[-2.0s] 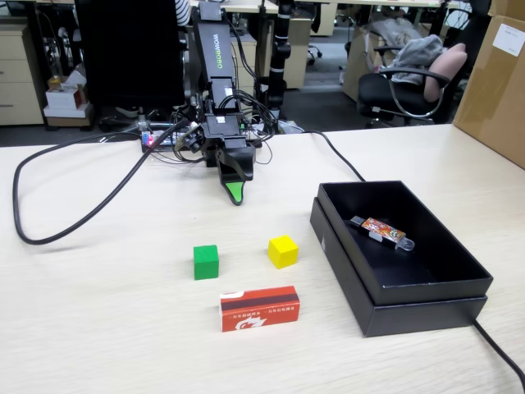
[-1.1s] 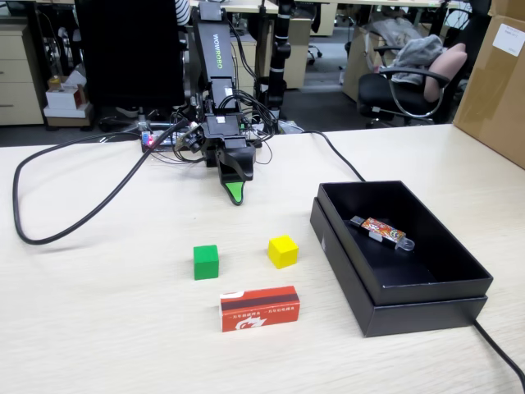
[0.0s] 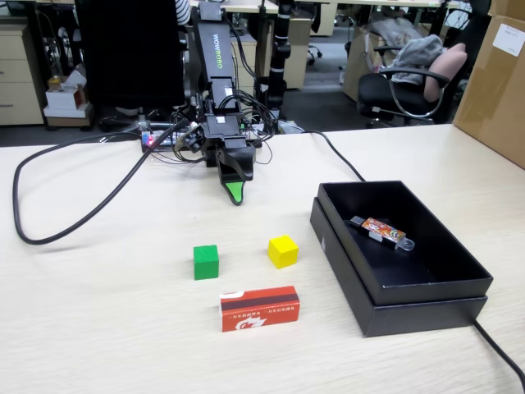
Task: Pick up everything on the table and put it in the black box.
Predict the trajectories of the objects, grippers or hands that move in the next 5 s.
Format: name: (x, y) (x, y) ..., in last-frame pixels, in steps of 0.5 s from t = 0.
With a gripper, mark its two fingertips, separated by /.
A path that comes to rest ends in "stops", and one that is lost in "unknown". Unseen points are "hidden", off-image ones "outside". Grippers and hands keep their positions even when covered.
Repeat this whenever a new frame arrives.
yellow cube: (283, 251) (283, 251) (283, 251) (283, 251) (283, 251) (283, 251) (283, 251) (282, 254) (282, 244) (306, 200) (353, 173)
gripper: (238, 204)/(249, 179) (238, 204)/(249, 179) (238, 204)/(249, 179) (244, 190)/(258, 180) (252, 188)/(268, 209) (269, 214)/(290, 240) (274, 245)/(292, 271) (276, 255)/(285, 275) (276, 245)/(283, 261) (299, 203)/(312, 215) (342, 176)/(364, 185)

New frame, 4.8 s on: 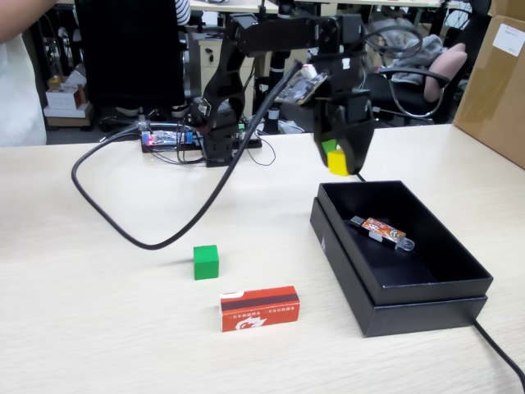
yellow cube: (342, 162) (369, 190) (362, 208) (357, 220) (353, 227) (350, 235) stops
green cube: (206, 262) (206, 262) (206, 262) (206, 262) (206, 262) (206, 262) (206, 262) (206, 262) (206, 262) (234, 240) (308, 186)
gripper: (331, 166)/(354, 173) (358, 192)/(381, 203) (351, 208)/(371, 222) (323, 212)/(339, 227) (281, 208)/(292, 224) (239, 203)/(244, 221) (214, 232)/(213, 254) (205, 258)/(203, 284) (209, 263)/(210, 287) (233, 243)/(236, 258) (301, 189)/(315, 200)

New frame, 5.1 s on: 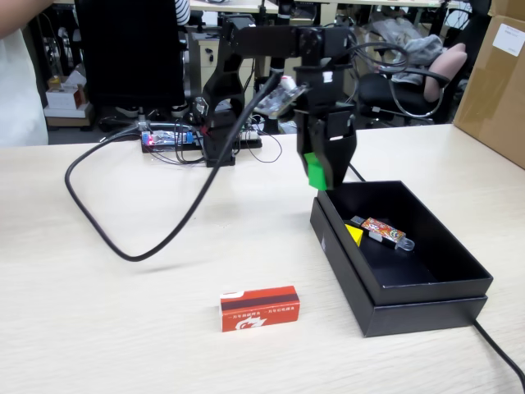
green cube: (322, 176) (340, 201) (357, 226) (360, 231) stops
small red carton: (259, 309) (259, 309) (259, 309) (259, 309) (259, 309) (259, 309) (259, 309) (259, 307) (258, 302) (278, 262) (328, 200)
gripper: (315, 178)/(331, 189) (331, 195)/(353, 208) (347, 212)/(375, 227) (323, 215)/(348, 230) (289, 216)/(307, 229) (255, 254)/(268, 276) (254, 283)/(265, 307) (254, 301)/(262, 324) (255, 301)/(260, 320) (273, 263)/(281, 278) (318, 201)/(334, 213)

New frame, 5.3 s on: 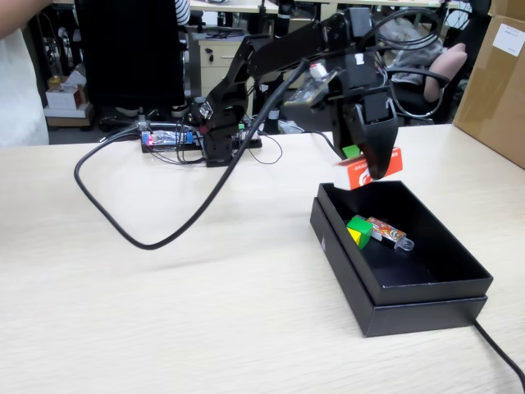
small red carton: (368, 169) (371, 199) (360, 208) (358, 209) stops
gripper: (354, 170)/(377, 179) (360, 200)/(380, 211) (349, 209)/(367, 219) (328, 209)/(349, 218) (307, 208)/(332, 217) (280, 213)/(305, 220) (252, 221)/(273, 221) (241, 213)/(259, 202) (229, 213)/(243, 198) (234, 212)/(245, 192) (239, 210)/(249, 187)

